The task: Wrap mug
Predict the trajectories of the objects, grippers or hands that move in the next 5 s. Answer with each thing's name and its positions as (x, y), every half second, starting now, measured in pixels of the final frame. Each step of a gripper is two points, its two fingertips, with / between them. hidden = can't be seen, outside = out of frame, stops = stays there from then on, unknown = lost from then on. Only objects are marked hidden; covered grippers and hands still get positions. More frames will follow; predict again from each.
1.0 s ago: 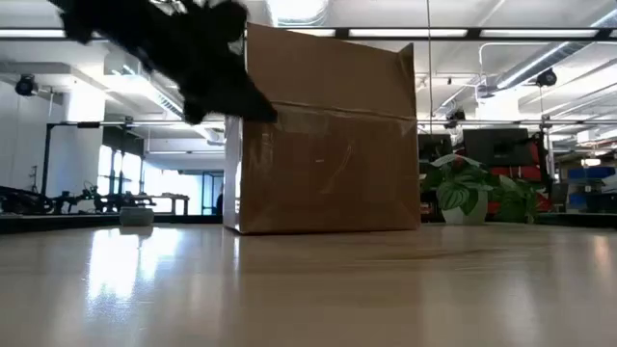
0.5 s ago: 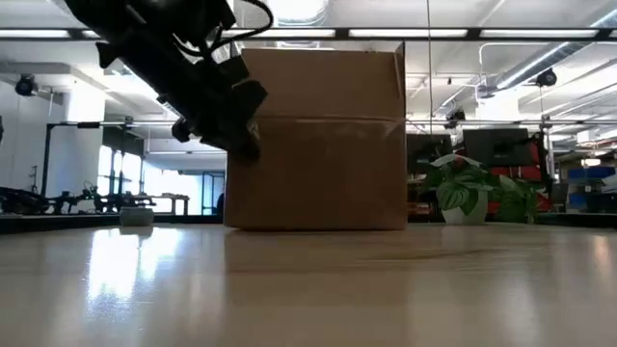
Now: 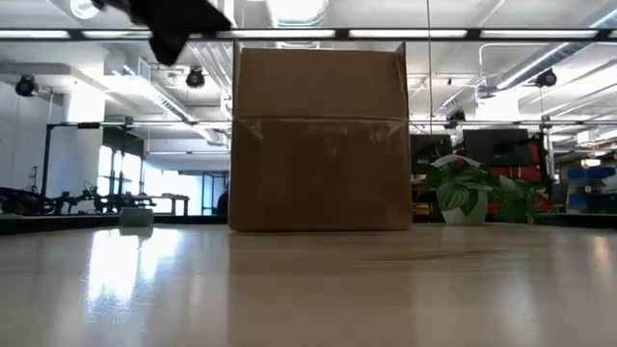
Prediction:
left gripper: (230, 26)/(167, 65) (204, 57)/(145, 96) (194, 76)/(136, 113) (195, 81)/(142, 123) (195, 84)/(152, 135) (188, 90)/(152, 143) (169, 89)/(134, 142) (155, 86)/(122, 140) (160, 99)/(122, 145) (161, 113)/(122, 153) (162, 122)/(121, 158)
right gripper: outside (432, 0)/(452, 28) (456, 35)/(479, 72) (478, 68)/(503, 111) (486, 84)/(513, 126) (491, 101)/(518, 141) (490, 106)/(519, 145) stops

